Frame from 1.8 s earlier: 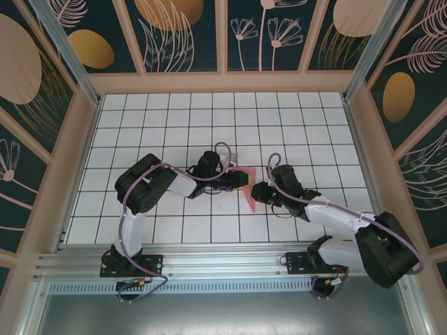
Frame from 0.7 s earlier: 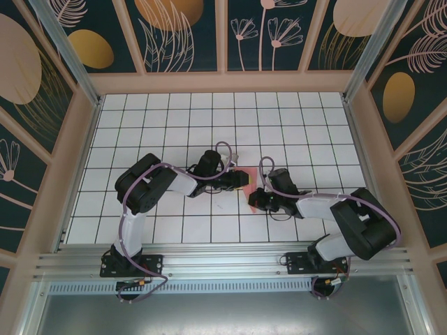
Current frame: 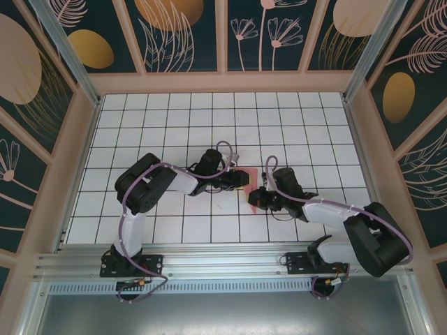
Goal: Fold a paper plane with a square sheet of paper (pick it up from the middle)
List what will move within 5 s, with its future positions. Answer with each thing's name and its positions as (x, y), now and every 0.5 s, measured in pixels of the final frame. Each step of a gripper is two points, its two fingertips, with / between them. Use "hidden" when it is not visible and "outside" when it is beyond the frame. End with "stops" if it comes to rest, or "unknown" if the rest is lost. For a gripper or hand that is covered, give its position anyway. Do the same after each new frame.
robot's right gripper: (247, 199)/(248, 199) (249, 205)/(249, 205) (251, 206)/(251, 206) (251, 204)/(252, 205) (251, 208)/(252, 208) (252, 209)/(253, 210) (251, 212)/(251, 213) (252, 215)/(252, 215) (250, 199)/(250, 199) stops

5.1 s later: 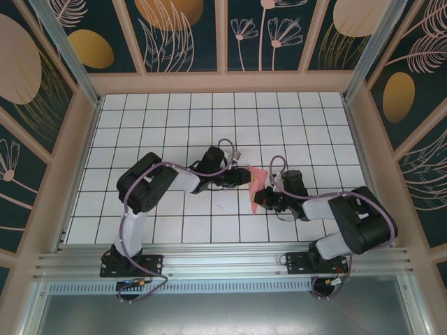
pink folded paper: (256, 184) (256, 184) (247, 186) (244, 185) stops
robot's left gripper: (248, 181)/(253, 179) (242, 179)/(248, 177) (239, 176)/(243, 174) (241, 183)/(244, 182) (240, 177)/(246, 175) (238, 173)/(243, 171) (232, 164)/(237, 163) (223, 163)/(230, 161) (225, 175)/(233, 173) (225, 183)/(234, 181) (229, 183)/(237, 182)
robot's right gripper: (253, 198)/(253, 199) (252, 199)/(253, 199) (245, 200)/(246, 200) (244, 200)/(244, 200) (244, 200)/(244, 200) (244, 200)/(244, 200) (244, 200)/(244, 200) (242, 199)/(244, 200) (252, 176)/(258, 177) (257, 180)/(265, 182) (256, 182)/(264, 185)

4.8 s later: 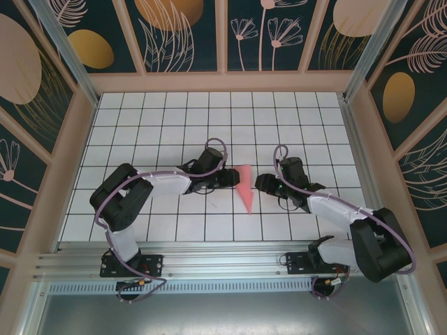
pink folded paper: (244, 184) (242, 185) (240, 187) (239, 189) (239, 189) (239, 189) (239, 189) (238, 189) (237, 178) (236, 166) (234, 161)
robot's left gripper: (228, 181)/(238, 179) (229, 186)/(231, 186) (229, 187)/(230, 187) (229, 187)/(230, 187) (230, 187)/(231, 187) (230, 187)/(231, 187) (230, 187)/(231, 187) (230, 187)/(231, 187) (223, 183)/(230, 182) (190, 174)/(201, 169) (187, 174)/(199, 170)
robot's right gripper: (257, 182)/(266, 185) (251, 186)/(260, 188) (242, 189)/(251, 191) (242, 185)/(253, 186) (240, 192)/(251, 193) (241, 190)/(252, 190) (239, 193)/(248, 194) (236, 197)/(242, 196) (239, 193)/(240, 193) (236, 169)/(237, 169) (231, 167)/(236, 167)

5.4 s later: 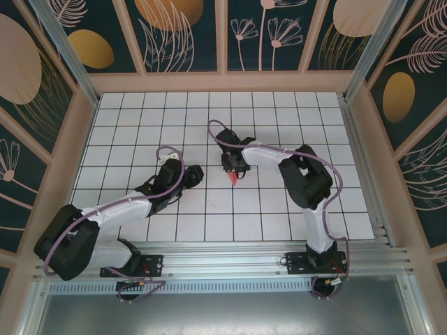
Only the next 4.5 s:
robot's left gripper: (187, 174)/(199, 170) (180, 179)/(193, 175) (184, 181)/(198, 177) (187, 175)/(199, 171) (186, 176)/(199, 171) (186, 175)/(199, 171) (184, 172)/(197, 168) (142, 156)/(167, 150) (111, 160)/(136, 152) (115, 161)/(140, 154)
robot's right gripper: (231, 167)/(237, 167) (231, 167)/(237, 167) (232, 166)/(235, 166) (233, 166)/(234, 166) (232, 166)/(234, 166) (229, 164)/(238, 163) (230, 141)/(241, 140) (296, 137)/(316, 144) (306, 158)/(329, 165) (301, 151)/(324, 153)

